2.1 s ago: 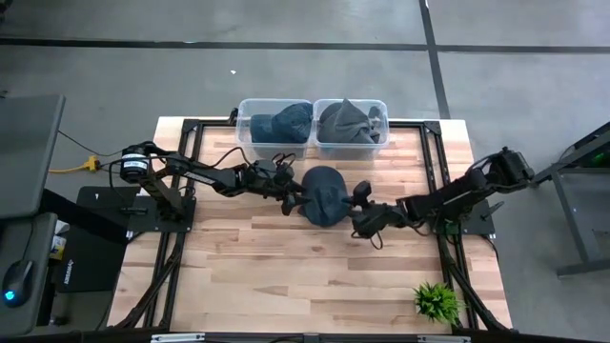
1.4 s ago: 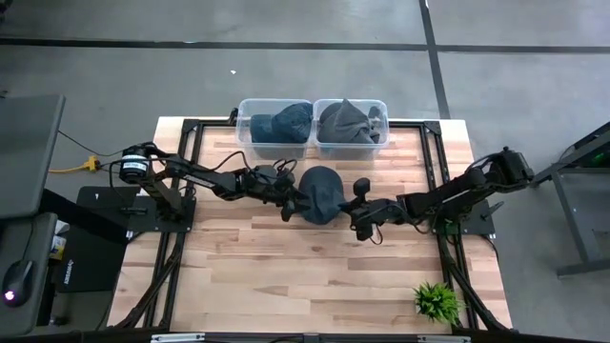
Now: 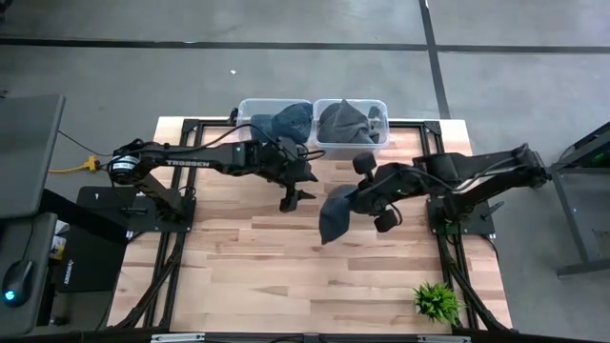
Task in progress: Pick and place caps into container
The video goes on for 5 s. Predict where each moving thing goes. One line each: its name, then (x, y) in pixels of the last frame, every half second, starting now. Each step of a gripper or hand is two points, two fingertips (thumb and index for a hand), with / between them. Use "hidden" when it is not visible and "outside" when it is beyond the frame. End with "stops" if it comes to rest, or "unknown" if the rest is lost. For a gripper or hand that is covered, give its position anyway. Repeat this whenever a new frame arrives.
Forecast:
dark blue baseball cap: (336, 212) (354, 206) (377, 209) (375, 206) (367, 201) (362, 195) (365, 188) (359, 175) (354, 166) (355, 160) (361, 158)
robot's left gripper: (316, 182)/(314, 197) (321, 181)/(319, 196) (335, 168)/(331, 178) (342, 173)/(337, 178) (343, 171)/(339, 176) (344, 177)/(339, 182) (345, 179)/(339, 185) (347, 176)/(341, 182) (346, 174)/(346, 174) (347, 172)/(347, 172) (348, 168)/(348, 168)
robot's right gripper: (345, 199)/(345, 199) (363, 184)/(363, 184) (387, 184)/(387, 184) (379, 182)/(379, 182) (375, 176)/(375, 176) (363, 169)/(363, 169) (367, 160)/(367, 160) (358, 149)/(358, 149) (356, 147)/(356, 147) (363, 135)/(363, 131) (387, 139)/(387, 128)

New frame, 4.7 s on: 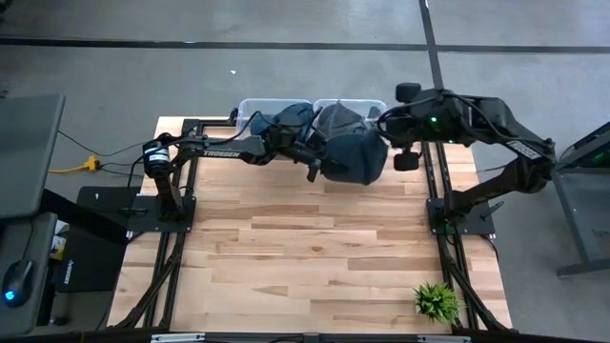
robot's left gripper: (348, 170)/(347, 170) (348, 167)/(348, 167) (348, 165)/(348, 165) (348, 159)/(348, 159) (348, 161)/(348, 161) (348, 163)/(348, 163) (348, 163)/(348, 163) (348, 164)/(348, 165) (346, 169)/(346, 170) (345, 170)/(344, 176) (335, 151)/(335, 161)
robot's right gripper: (375, 131)/(375, 123) (389, 156)/(387, 143) (373, 170)/(370, 151) (374, 165)/(371, 147) (369, 162)/(365, 145) (369, 160)/(366, 145) (368, 156)/(368, 155) stops

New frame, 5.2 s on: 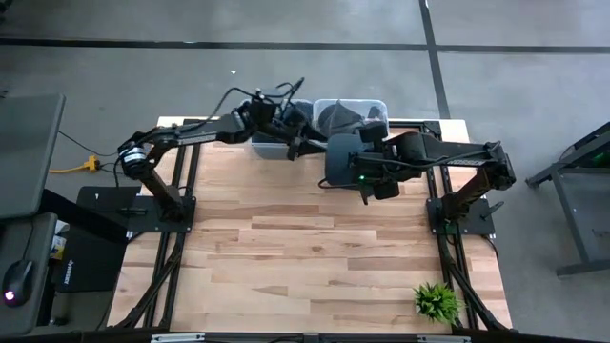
dark blue baseball cap: (350, 159) (336, 147) (309, 123) (285, 114) (281, 117) stops
human hand: outside outside outside outside (319, 330)/(312, 313) (314, 328)/(307, 311) (309, 327)/(302, 311) (308, 330)/(302, 315) (313, 334)/(307, 321) (322, 341)/(316, 336) outside
robot's left gripper: (327, 140)/(326, 151) (300, 131)/(301, 145) (273, 144)/(274, 157) (267, 149)/(268, 162) stops
robot's right gripper: (370, 156)/(370, 156) (355, 138)/(355, 138) (324, 114)/(324, 114) (299, 96)/(299, 96) (286, 98)/(286, 98) (277, 104)/(277, 104) (276, 113)/(276, 113) (275, 116)/(275, 114) (278, 115)/(279, 106) (290, 131)/(290, 130) (281, 137)/(281, 137)

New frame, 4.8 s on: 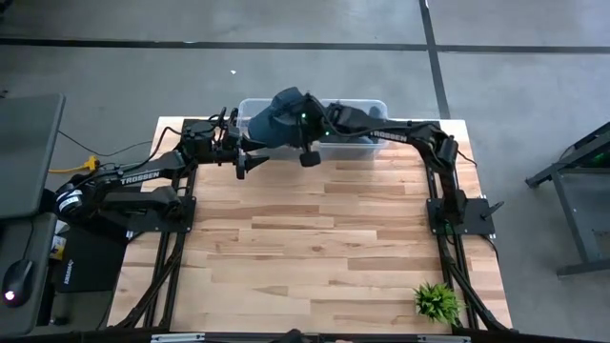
dark blue baseball cap: (278, 118) (278, 116) (278, 116) (279, 117) (280, 117) (281, 117) (279, 121) (273, 129) stops
human hand: outside (310, 341)/(303, 336) (307, 341)/(299, 339) (322, 332)/(317, 319) outside outside outside outside outside outside outside
robot's right gripper: (286, 140)/(286, 139) (279, 132)/(279, 132) (274, 136)/(274, 136) (287, 99)/(287, 99) (292, 101)/(292, 101) (291, 84)/(291, 84) (291, 108)/(292, 108) (281, 130)/(281, 130) (282, 123)/(282, 123) (292, 130)/(292, 130) (326, 144)/(326, 144)

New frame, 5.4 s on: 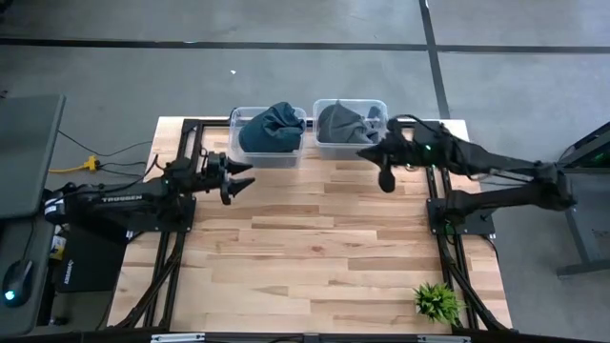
robot's left gripper: (253, 166)/(255, 178) (255, 177)/(255, 193) (253, 176)/(253, 192) (249, 175)/(249, 191) (247, 176)/(248, 192) (248, 179)/(248, 195) (249, 185)/(248, 202) (249, 192)/(248, 208) (249, 190)/(247, 207) (244, 194)/(237, 212) (245, 198)/(239, 214)
robot's right gripper: (355, 153)/(355, 153) (372, 174)/(372, 174) (375, 181)/(375, 181) (376, 186)/(376, 186) (382, 187)/(382, 187) (381, 192)/(381, 192) (379, 199)/(379, 199) stops

